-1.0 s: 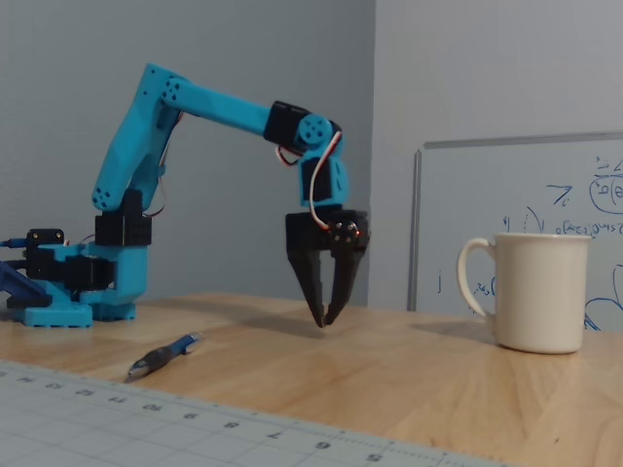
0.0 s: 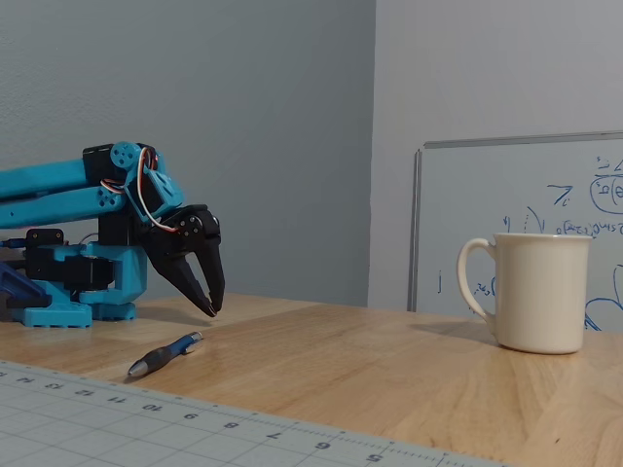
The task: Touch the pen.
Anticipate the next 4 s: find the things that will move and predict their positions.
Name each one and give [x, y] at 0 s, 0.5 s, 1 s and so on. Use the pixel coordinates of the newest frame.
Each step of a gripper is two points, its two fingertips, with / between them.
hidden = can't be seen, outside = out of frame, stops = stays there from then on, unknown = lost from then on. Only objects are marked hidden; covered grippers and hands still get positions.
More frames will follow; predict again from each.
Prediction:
gripper: [216, 315]/[216, 315] [216, 315]/[217, 315] [241, 252]/[241, 252] [255, 220]/[255, 220] [198, 317]/[199, 317] [188, 343]/[189, 343] stops

